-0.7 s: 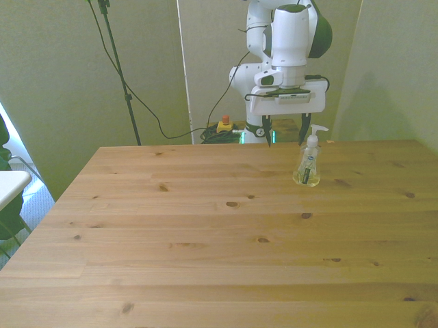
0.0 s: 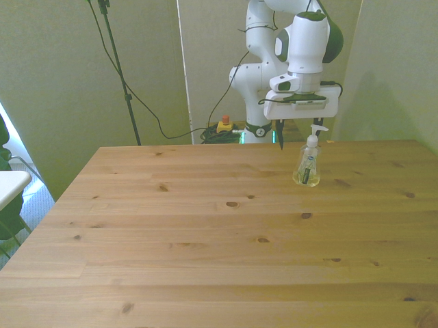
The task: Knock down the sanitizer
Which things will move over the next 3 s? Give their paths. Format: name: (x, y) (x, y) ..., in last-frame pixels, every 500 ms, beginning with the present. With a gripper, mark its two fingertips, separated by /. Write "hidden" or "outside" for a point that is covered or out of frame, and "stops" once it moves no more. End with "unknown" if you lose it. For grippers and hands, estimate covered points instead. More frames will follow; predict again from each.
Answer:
clear sanitizer pump bottle: (309, 161) (309, 161) (309, 161) (308, 163) (293, 183) (282, 198) (282, 198)
gripper: (284, 146)/(310, 145) (295, 151)/(318, 150) (307, 154)/(319, 153) (314, 157)/(316, 157) (308, 165)/(308, 165) (296, 172)/(296, 172) (290, 174)/(290, 174)

